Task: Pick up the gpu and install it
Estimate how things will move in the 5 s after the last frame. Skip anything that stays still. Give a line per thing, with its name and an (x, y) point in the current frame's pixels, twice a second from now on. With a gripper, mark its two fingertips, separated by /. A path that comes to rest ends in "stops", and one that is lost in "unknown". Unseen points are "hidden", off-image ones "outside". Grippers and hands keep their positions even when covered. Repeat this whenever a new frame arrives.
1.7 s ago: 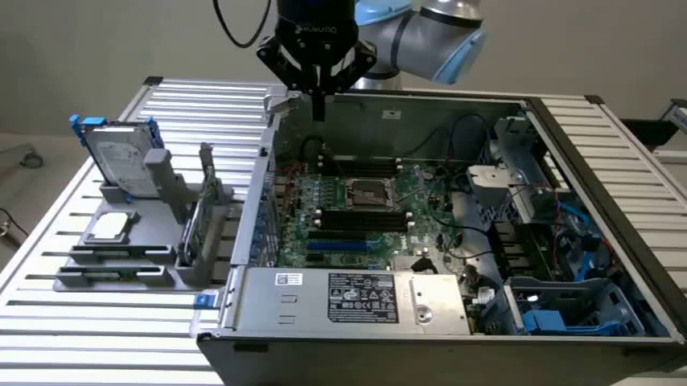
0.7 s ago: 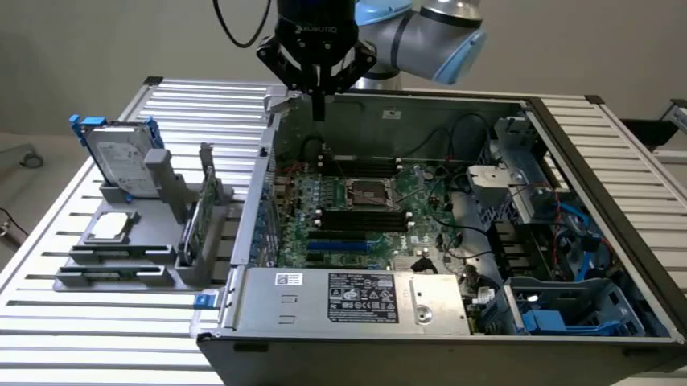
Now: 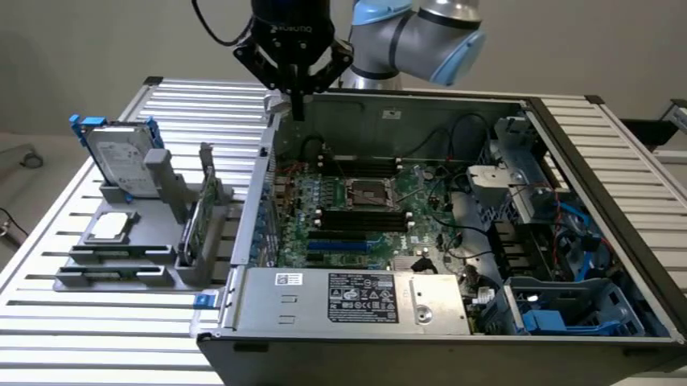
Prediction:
gripper: (299, 116)/(299, 115) (281, 116)/(280, 116) (261, 116)/(261, 116) (243, 118)/(243, 118) (228, 122)/(227, 122) (221, 125)/(220, 125) (212, 129)/(212, 128) (202, 132)/(201, 131) (199, 134)/(199, 134) (198, 135)/(197, 135) (190, 136)/(190, 136)

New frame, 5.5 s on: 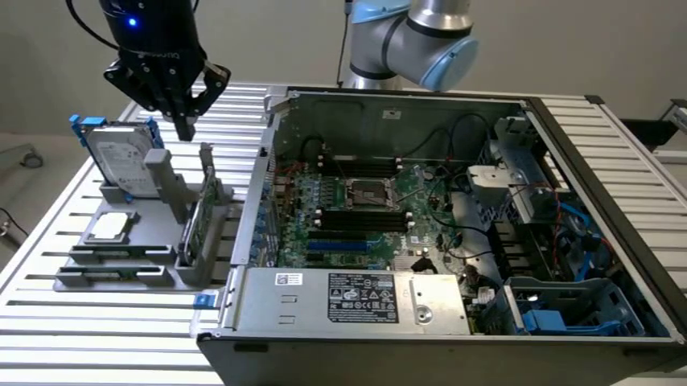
gripper: (188, 137)/(187, 137) (185, 140)/(185, 140) (180, 142)/(180, 142) (180, 142)/(179, 142) (180, 142)/(179, 142) (180, 142)/(179, 142) (187, 142)/(172, 141) (190, 147)/(173, 146) (191, 153)/(175, 152) (193, 158)/(177, 158) (195, 164)/(179, 163)

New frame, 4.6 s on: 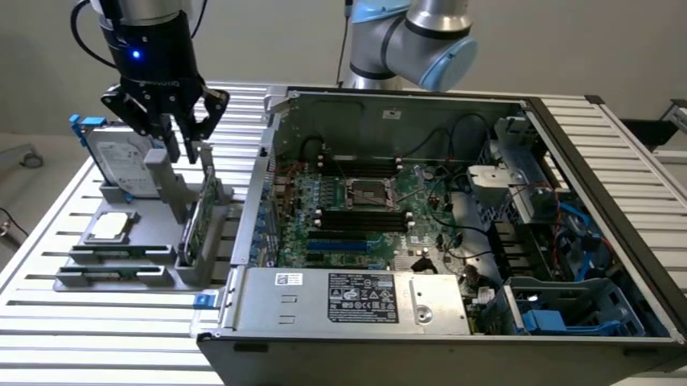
gripper: (194, 159)/(177, 159) (195, 165)/(179, 164) (197, 170)/(181, 169) (200, 175)/(182, 174) (203, 179)/(182, 179) (204, 185)/(183, 185) (206, 191)/(184, 191) (206, 197)/(185, 197) (205, 203)/(184, 203) (205, 206)/(184, 205) (205, 209)/(185, 209)

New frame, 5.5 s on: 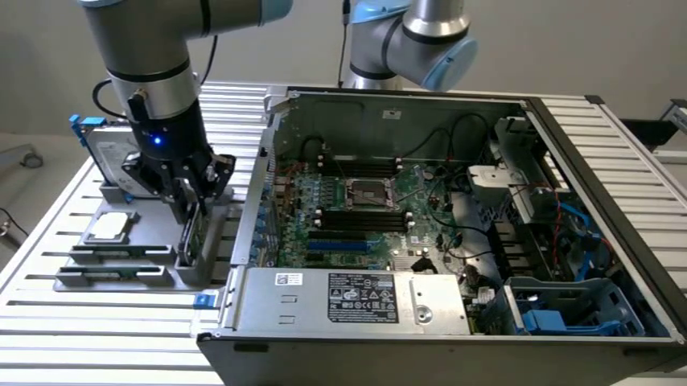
graphics card: (198, 219) (198, 219) (198, 219) (198, 219) (198, 219) (198, 219) (198, 219) (198, 219) (195, 215) (191, 209) (187, 198)
gripper: (206, 211)/(185, 211) (206, 210)/(186, 210) (206, 210)/(186, 210) (206, 210)/(186, 210) (206, 210)/(186, 210) (203, 210)/(190, 210) (202, 210)/(191, 210) (202, 210)/(191, 210) (201, 207)/(190, 207) (197, 197)/(185, 197) (192, 186)/(180, 185)

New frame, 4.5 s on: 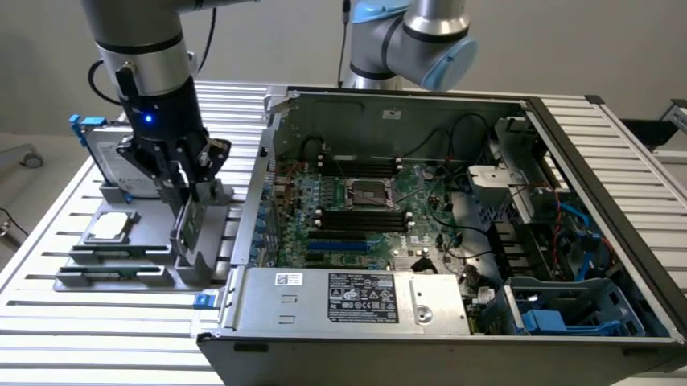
graphics card: (191, 209) (187, 198) (182, 188) (178, 177) (183, 167) (194, 158) (205, 149) (216, 140) (229, 133) (249, 131) (268, 129)
gripper: (197, 197)/(185, 197) (192, 186)/(180, 185) (188, 174)/(175, 173) (184, 161)/(171, 160) (185, 147)/(172, 146) (194, 133)/(180, 132) (208, 125)/(193, 124) (223, 117)/(208, 115) (238, 108)/(223, 106) (256, 101)/(241, 99) (276, 101)/(261, 99)

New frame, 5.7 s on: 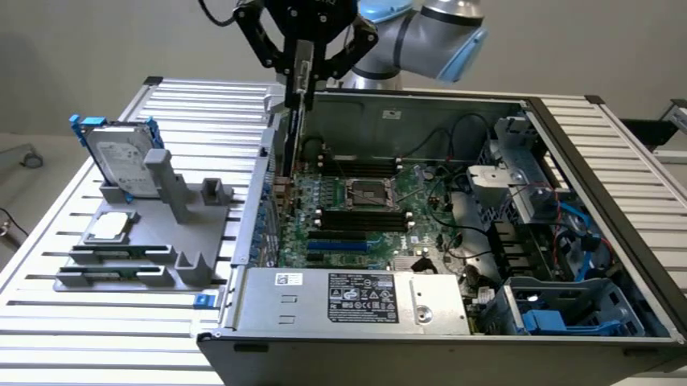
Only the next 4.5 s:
graphics card: (295, 127) (315, 132) (335, 137) (355, 143) (371, 147) (375, 149) stops
gripper: (306, 105)/(291, 103) (326, 112)/(312, 110) (346, 118)/(332, 116) (365, 123)/(352, 121) (379, 125)/(365, 124) (383, 127)/(370, 126) (383, 127)/(370, 126) (383, 127)/(370, 126) (383, 127)/(370, 126) (378, 131)/(365, 130)

